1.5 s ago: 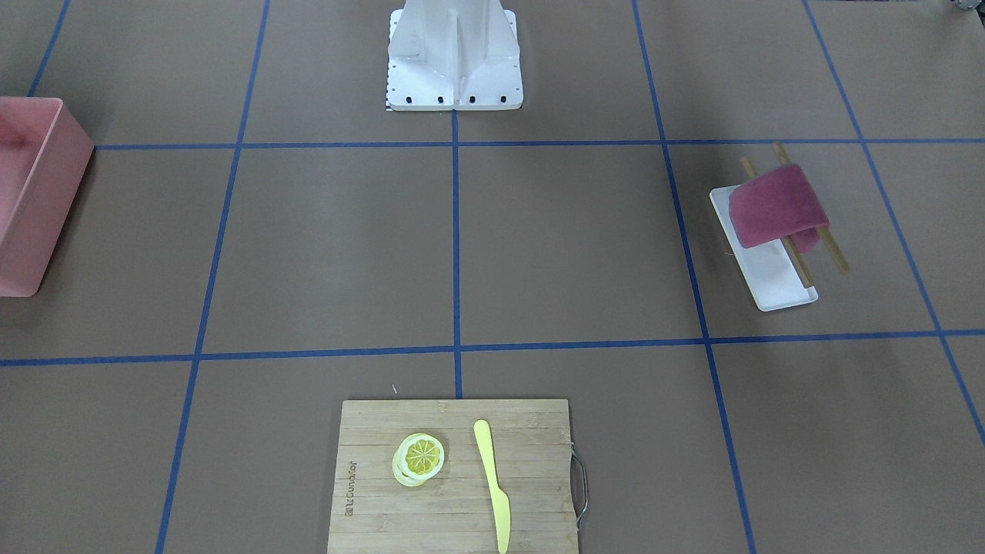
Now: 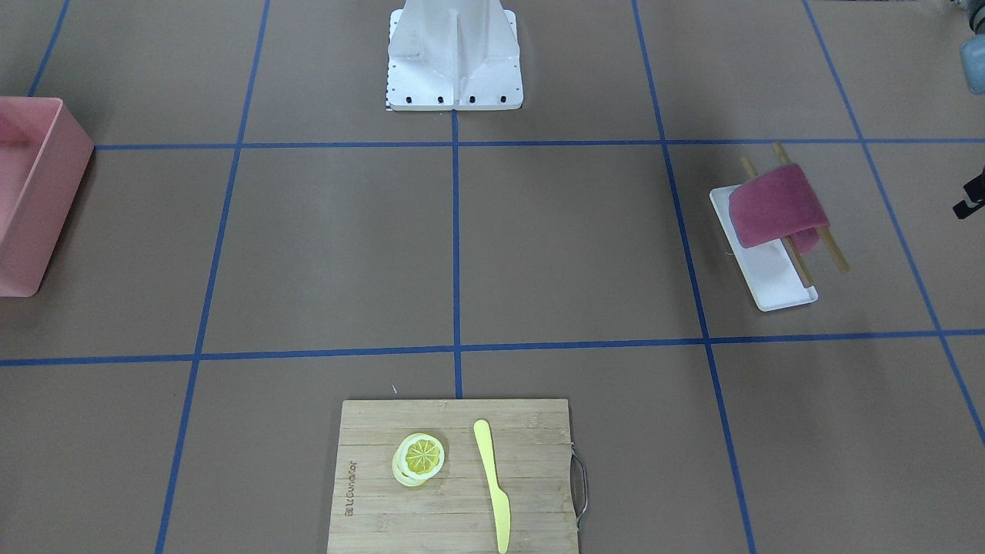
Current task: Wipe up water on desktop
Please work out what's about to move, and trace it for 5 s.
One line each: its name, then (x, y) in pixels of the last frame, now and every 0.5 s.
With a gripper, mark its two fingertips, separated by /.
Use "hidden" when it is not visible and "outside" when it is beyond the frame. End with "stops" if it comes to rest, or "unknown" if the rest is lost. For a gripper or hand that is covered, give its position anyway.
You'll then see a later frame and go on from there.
robot's left gripper: outside/(958, 213) outside/(952, 210) outside/(947, 208) outside/(943, 205) (970, 216)/(921, 207) (891, 220)/(844, 215) (855, 214)/(812, 213) (826, 210)/(795, 210) (816, 211)/(798, 211) (807, 210)/(803, 210) (800, 199)/(797, 199)

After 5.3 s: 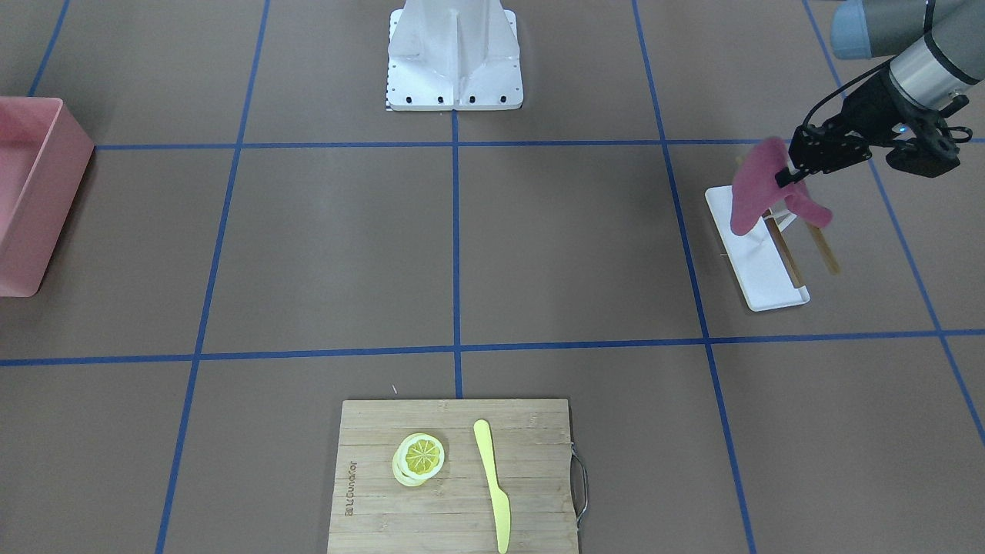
pink cloth: (771, 188) (634, 195) (497, 202) (360, 209) (330, 224) (317, 239) (330, 249) (333, 231) (334, 217) (330, 208) (327, 198)
robot's left gripper: (770, 183)/(768, 182) (620, 170)/(617, 170) (460, 165)/(457, 165) (356, 180)/(353, 180) (301, 187)/(298, 188) (311, 217)/(309, 218) (333, 234)/(331, 235) (342, 209)/(340, 210) (339, 203)/(337, 204) (337, 192)/(335, 193) (338, 177)/(336, 178)
robot's right gripper: outside outside outside (83, 140)/(33, 185) (168, 159)/(119, 201) (274, 154)/(228, 196) (323, 151)/(277, 193) (316, 172)/(264, 213) (338, 167)/(286, 208) (346, 166)/(296, 206) (345, 170)/(296, 208)

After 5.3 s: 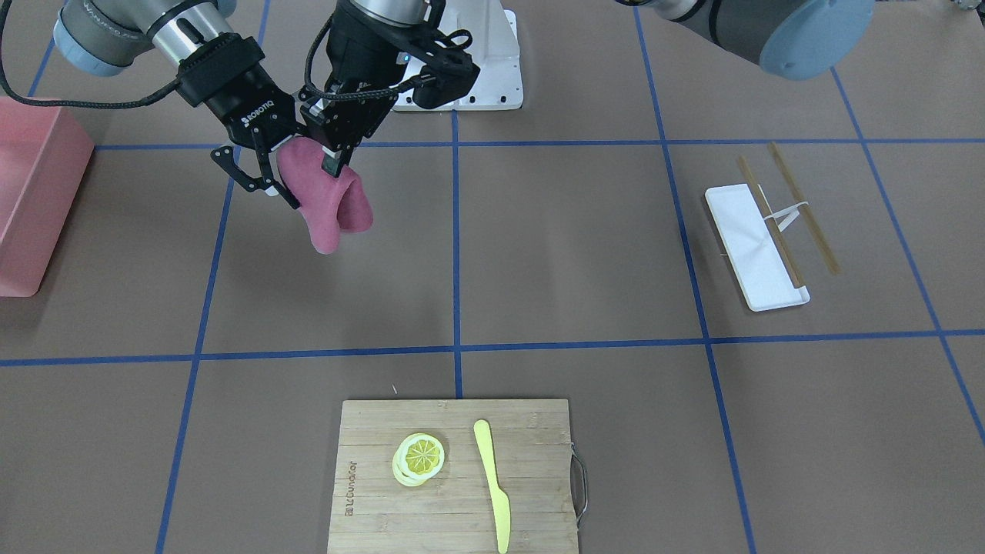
pink cloth: (325, 192) (329, 191) (323, 194) (316, 198) (309, 202) (329, 191) (353, 176) (372, 172) (333, 186) (339, 204) (344, 222)
robot's left gripper: (333, 173)/(331, 174) (331, 172)/(329, 173) (341, 158)/(322, 164) (408, 123)/(362, 133) (461, 123)/(420, 132) (519, 135)/(473, 140) (634, 174)/(580, 174) (713, 182)/(654, 177) (729, 173)/(670, 168) (784, 176)/(722, 172) (837, 178)/(774, 175)
robot's right gripper: (342, 174)/(299, 207) (323, 190)/(319, 194) (321, 190)/(318, 193) (315, 194)/(312, 196) (312, 196)/(309, 198) (336, 177)/(333, 177) (359, 160)/(356, 160) (378, 153)/(375, 152) (321, 165)/(318, 165) (230, 182)/(227, 182) (316, 201)/(313, 201)

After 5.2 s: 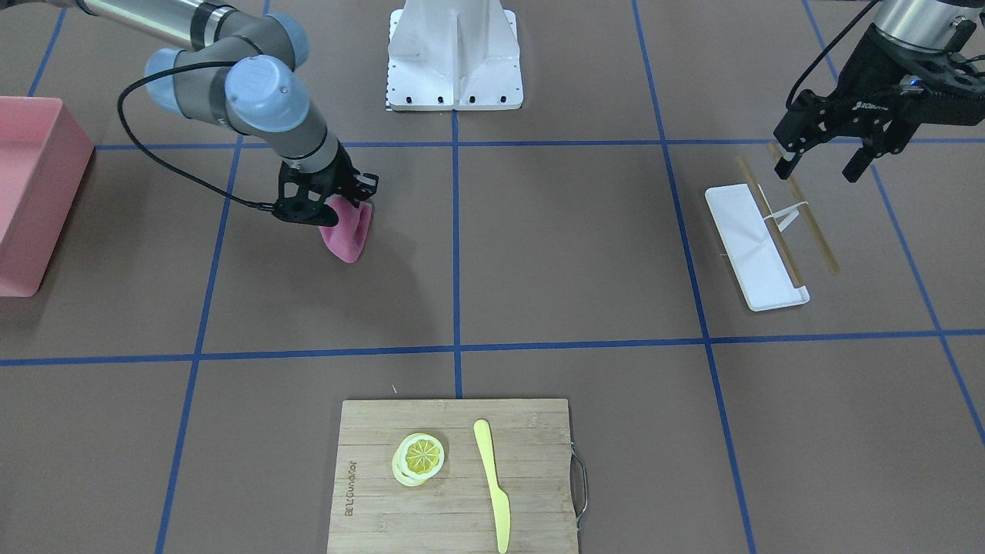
pink cloth: (346, 228) (300, 228) (255, 228) (271, 225) (308, 224) (272, 215) (172, 201) (105, 200) (44, 202) (3, 203) (3, 203)
robot's left gripper: (845, 179)/(782, 176) (854, 180)/(791, 177) (856, 178)/(794, 176) (858, 183)/(796, 181) (862, 185)/(800, 183) (862, 183)/(800, 182) (861, 184)/(799, 183) (861, 185)/(799, 183) (861, 186)/(799, 184) (866, 184)/(804, 181) (946, 191)/(876, 183)
robot's right gripper: (356, 203)/(353, 203) (346, 209)/(343, 208) (256, 203)/(253, 203) (327, 189)/(324, 189) (364, 192)/(361, 191) (257, 197)/(254, 197) (145, 170)/(142, 170) outside outside outside outside

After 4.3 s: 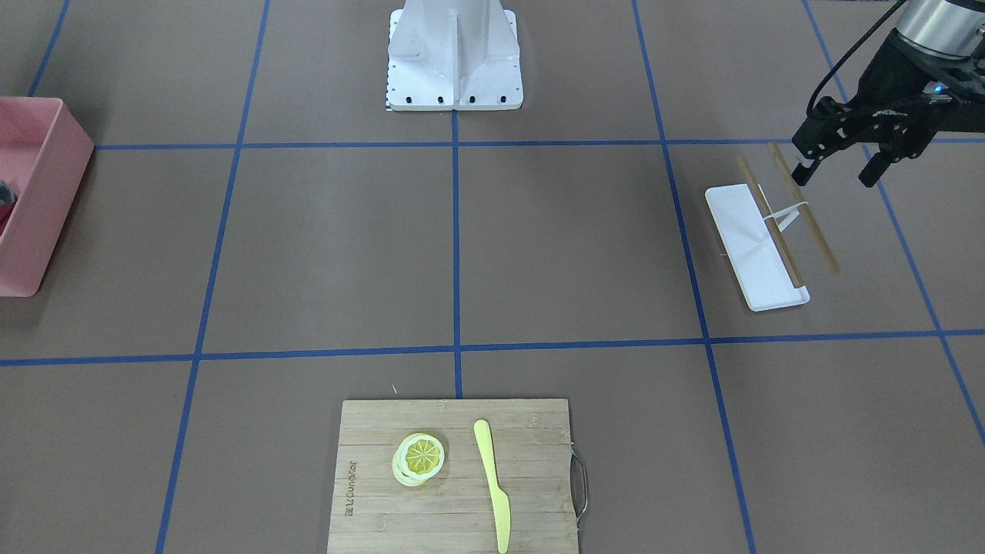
robot's left gripper: (862, 184)/(800, 183) (904, 186)/(837, 180) outside/(945, 180) outside/(964, 142) outside/(972, 140) outside outside outside outside outside outside

